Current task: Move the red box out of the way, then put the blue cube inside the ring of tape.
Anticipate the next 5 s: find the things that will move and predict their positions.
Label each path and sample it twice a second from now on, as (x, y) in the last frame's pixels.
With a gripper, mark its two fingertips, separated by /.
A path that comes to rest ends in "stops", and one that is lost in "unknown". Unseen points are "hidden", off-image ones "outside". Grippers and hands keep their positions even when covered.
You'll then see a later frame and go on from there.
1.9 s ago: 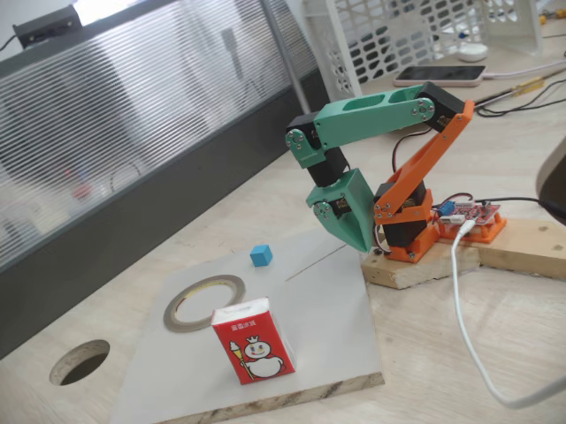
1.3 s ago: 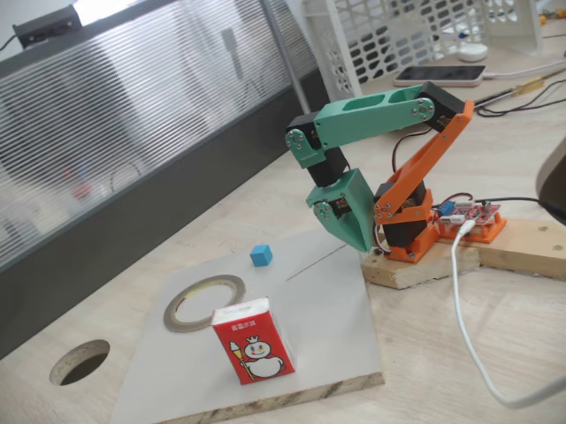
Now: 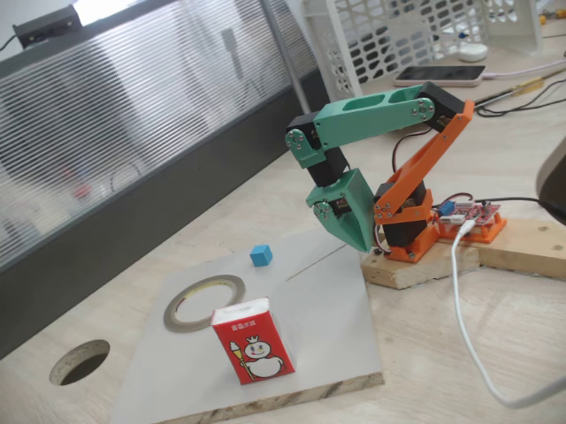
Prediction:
red box: (254, 341) (254, 341) (254, 341) (254, 341) (254, 341) (254, 341) (254, 341) (254, 341) (254, 341) (257, 371) (260, 401)
green gripper: (369, 251)/(365, 252) (369, 251)/(365, 252) (369, 251)/(365, 252) (369, 251)/(365, 252) (359, 245)/(356, 246) (343, 236)/(339, 237) (333, 234)/(329, 235) (321, 248)/(317, 248) (280, 286)/(277, 286) (275, 313)/(271, 313) (279, 324)/(275, 325)

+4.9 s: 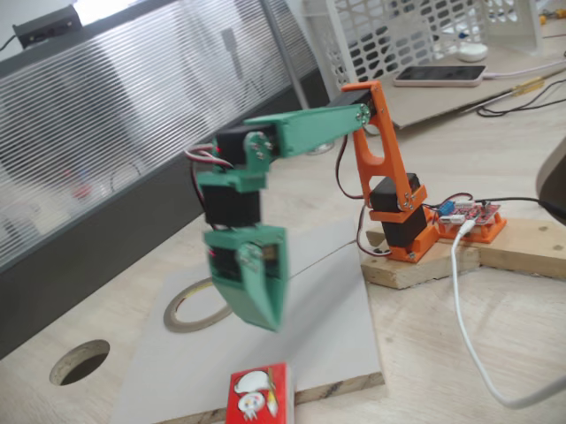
green gripper: (279, 330)/(275, 331) (278, 299)/(274, 300) (276, 268)/(272, 268) (279, 242)/(276, 242) (273, 232)/(270, 232) (265, 237)/(256, 239) (276, 275)/(263, 283) (286, 307)/(273, 318) (282, 322)/(269, 333) (280, 329)/(272, 335) (289, 369)/(286, 370)

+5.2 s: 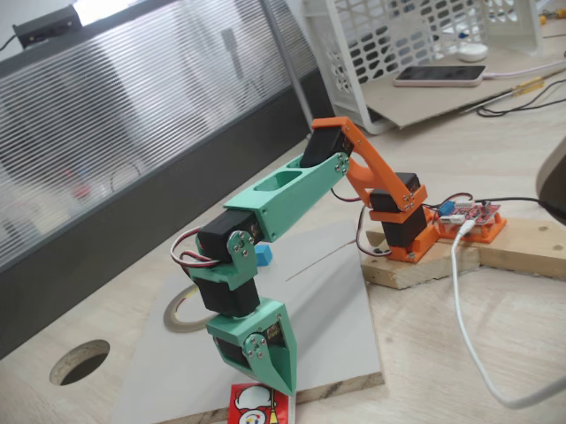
red box: (262, 410) (260, 412) (269, 419) stops
green gripper: (294, 394)/(291, 395) (239, 356)/(236, 358) (262, 377)/(259, 379) (255, 348)/(252, 349) (236, 302)/(233, 303) (233, 270)/(230, 270) (251, 259)/(247, 259) (254, 254)/(250, 254) (262, 250)/(249, 254) (267, 248)/(248, 254) (268, 248)/(248, 254)

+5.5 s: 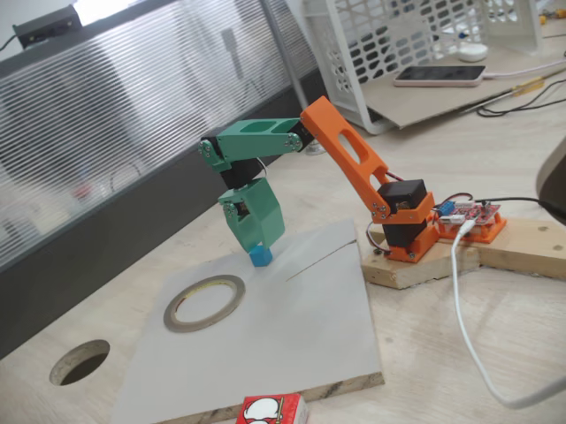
blue cube: (261, 255) (259, 256) (258, 257) (258, 257) (258, 257) (259, 257) (257, 254) (224, 250) (215, 285) (199, 288) (205, 298)
green gripper: (268, 249)/(248, 254) (266, 253)/(246, 258) (266, 256)/(244, 261) (267, 256)/(246, 262) (267, 256)/(246, 262) (268, 257)/(249, 262) (264, 254)/(245, 255) (233, 250)/(212, 252) (225, 284)/(204, 288) (208, 288)/(188, 291) (215, 297)/(193, 301)

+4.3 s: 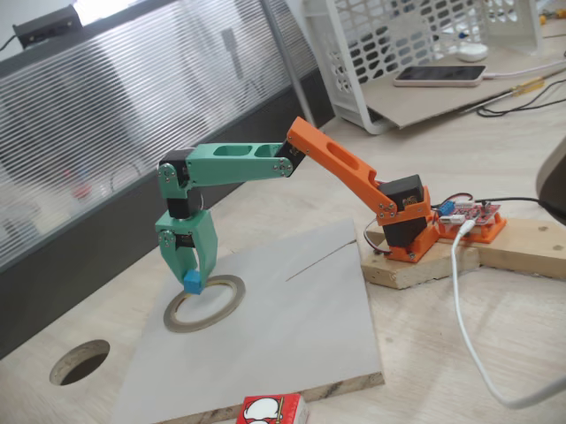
blue cube: (195, 282) (205, 298) (205, 298) (200, 298) (210, 298) stops
green gripper: (203, 282)/(184, 284) (215, 297)/(194, 301) (214, 297)/(193, 301) (209, 299)/(187, 298) (218, 298)/(196, 297) (218, 298)/(192, 299) (216, 295)/(185, 298) (209, 259)/(177, 258) (225, 221)/(192, 222) (271, 224)/(238, 230) (270, 218)/(256, 220)

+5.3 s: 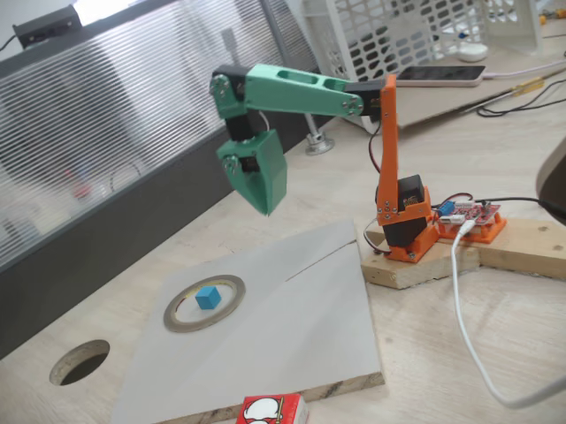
green gripper: (270, 215)/(266, 215) (285, 208)/(282, 208) (328, 228)/(325, 228) (348, 250)/(345, 250) (366, 268)/(363, 268) (373, 269)/(370, 269) stops

